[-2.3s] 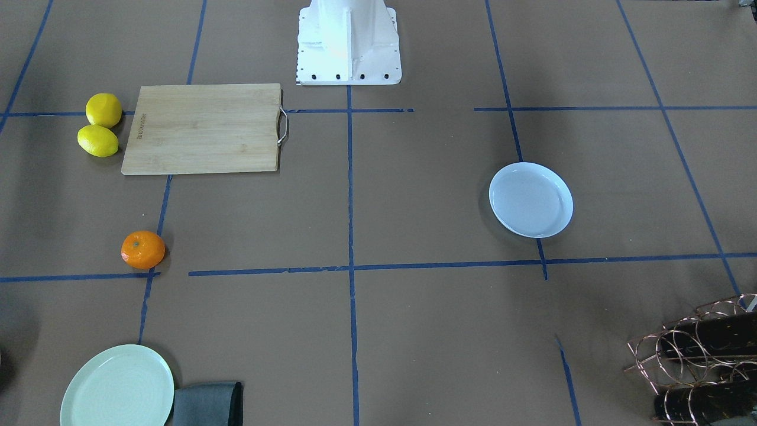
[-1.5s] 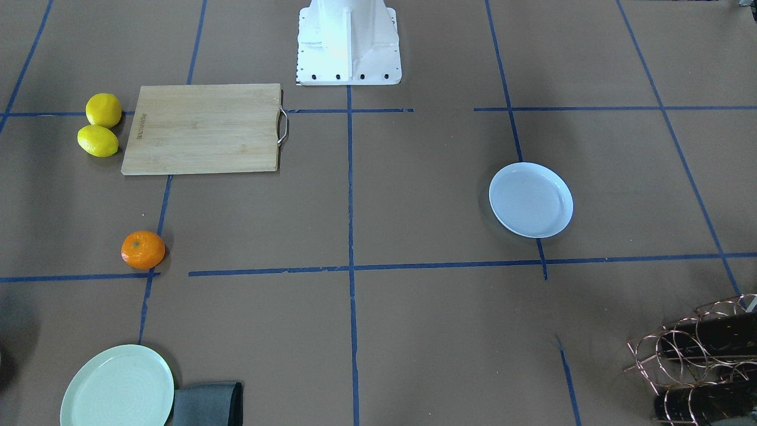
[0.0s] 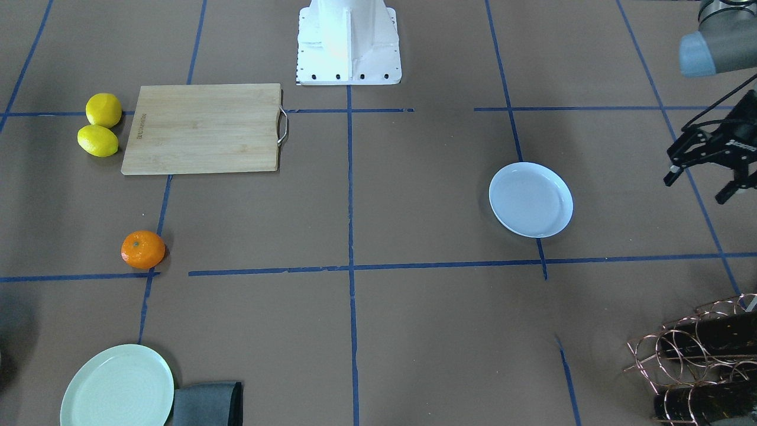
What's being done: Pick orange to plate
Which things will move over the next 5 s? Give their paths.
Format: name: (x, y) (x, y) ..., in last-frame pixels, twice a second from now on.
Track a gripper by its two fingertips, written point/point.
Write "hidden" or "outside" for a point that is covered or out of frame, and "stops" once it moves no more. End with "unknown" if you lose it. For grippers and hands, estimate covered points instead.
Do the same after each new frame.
pale blue plate: (531, 200) (531, 200) (531, 200) (530, 199) (527, 197) (497, 201) (450, 209) (408, 209) (366, 209) (348, 209) (348, 209)
robot's left gripper: (646, 203)/(604, 192) (600, 198)/(562, 193) (589, 200)/(557, 197) (577, 199)/(553, 197) (563, 199)/(560, 199) (547, 194)/(545, 194) (495, 207)/(493, 207) (405, 211)/(404, 211) (387, 207)/(386, 207) (399, 208)/(380, 205) (482, 212)/(439, 201)

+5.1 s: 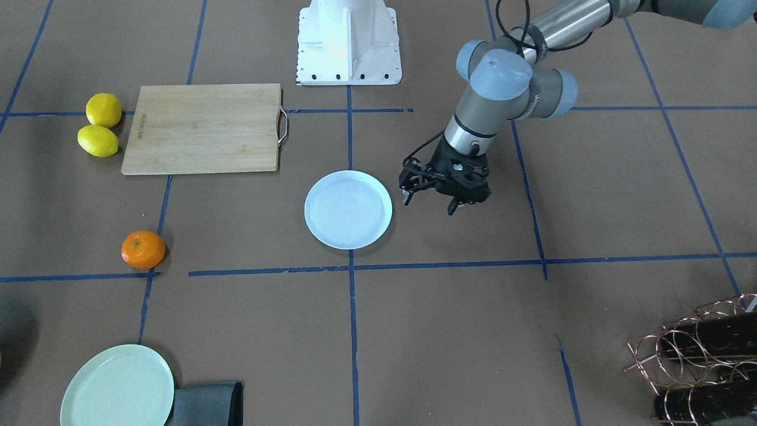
orange: (143, 250) (143, 250) (143, 250) (143, 250) (143, 250) (143, 250) (143, 250) (144, 250) (157, 248) (239, 237) (321, 227)
robot's left gripper: (509, 213)/(464, 201) (730, 212)/(671, 195) outside outside stops
robot's right gripper: outside outside outside (22, 173)/outside (77, 207)/(22, 224) (146, 234)/(97, 248) (165, 248)/(118, 261) (168, 249)/(123, 261) (183, 252)/(147, 262) (278, 243)/(241, 249) (351, 229)/(317, 231)

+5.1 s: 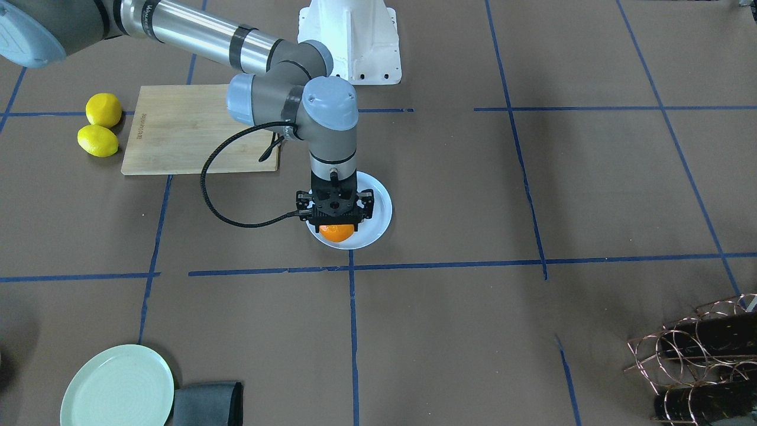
orange: (336, 225) (339, 220) (342, 216) stops
robot's right gripper: (356, 226)/(323, 228) (360, 218)/(327, 218) (368, 212)/(327, 213) (346, 207)/(299, 212) (194, 239)/(138, 257) outside outside outside outside outside outside

